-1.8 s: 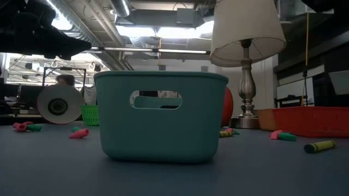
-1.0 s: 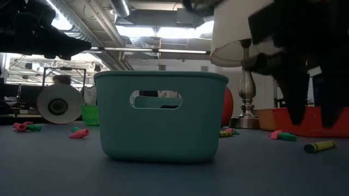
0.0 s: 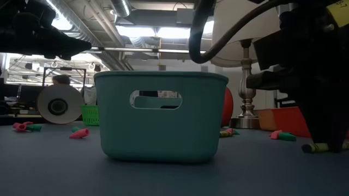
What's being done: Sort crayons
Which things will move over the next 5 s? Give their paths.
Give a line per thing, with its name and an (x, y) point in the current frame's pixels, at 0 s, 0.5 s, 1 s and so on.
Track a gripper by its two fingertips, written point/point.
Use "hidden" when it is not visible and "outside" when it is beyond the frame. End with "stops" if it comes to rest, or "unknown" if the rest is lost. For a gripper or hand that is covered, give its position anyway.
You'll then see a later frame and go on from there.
yellow-wrapped dark crayon: (326, 147) (327, 95) hidden hidden hidden hidden hidden hidden hidden hidden hidden
robot's right gripper: (320, 156)/(318, 156) (318, 101)/(316, 102) outside outside outside outside (316, 35)/(296, 37) (254, 81)/(239, 81) (228, 98)/(217, 99) (223, 126)/(213, 124) (228, 136)/(217, 134)

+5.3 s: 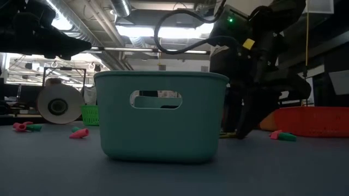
yellow-wrapped crayon: (229, 135) (233, 136) (238, 135) (282, 93) (347, 71) hidden hidden hidden hidden hidden hidden
robot's right gripper: (237, 139)/(226, 137) (236, 140)/(231, 139) (239, 135)/(237, 135) (290, 94)/(286, 95) outside outside outside outside outside outside (290, 27)/(273, 31)

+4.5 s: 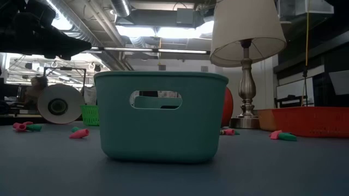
yellow-wrapped crayon: (215, 132) (215, 132) (215, 132) (215, 132) (215, 132) hidden hidden hidden (262, 67) hidden hidden
robot's right gripper: outside (290, 27)/(273, 31) (237, 66)/(229, 70) (219, 92)/(214, 94) (215, 127)/(210, 125) (214, 136)/(210, 133) (212, 135)/(212, 135) (218, 121)/(218, 121) (256, 62)/(255, 63) outside outside

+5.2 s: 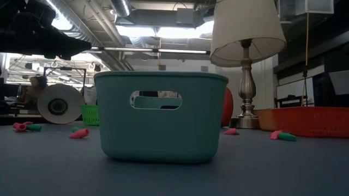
robot's right gripper: outside outside outside/(348, 64) (257, 26)/(257, 26) (233, 38)/(232, 38) (234, 37)/(233, 37) (230, 43)/(230, 43) (211, 64)/(211, 69) (196, 81)/(199, 89) (190, 101)/(195, 109) (181, 109)/(188, 116)

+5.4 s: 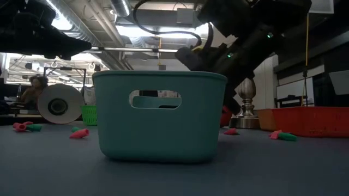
yellow-wrapped green crayon: hidden hidden hidden hidden hidden hidden hidden (200, 136) (212, 127) (237, 99) (280, 51)
teal plastic bin: (159, 115) (159, 115) (159, 115) (159, 115) (158, 113) (157, 111) (155, 109) (158, 107) (143, 114) stops
robot's right gripper: (173, 117)/(181, 122) (182, 123)/(191, 127) (182, 121)/(191, 124) (177, 117)/(187, 122) (178, 118)/(188, 122) (177, 133)/(187, 136) (182, 137)/(188, 138) (185, 137)/(187, 138) (192, 126)/(193, 126) (212, 104)/(212, 105) (270, 47)/(270, 49)

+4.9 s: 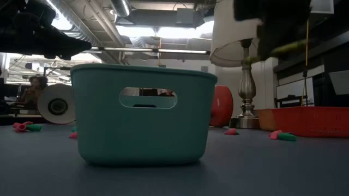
robot's right gripper: (259, 59)/(259, 60) outside outside outside outside outside (327, 41)/(326, 42) (292, 26)/(292, 26) (288, 27)/(288, 27) (288, 29)/(288, 29) (278, 43)/(277, 43)

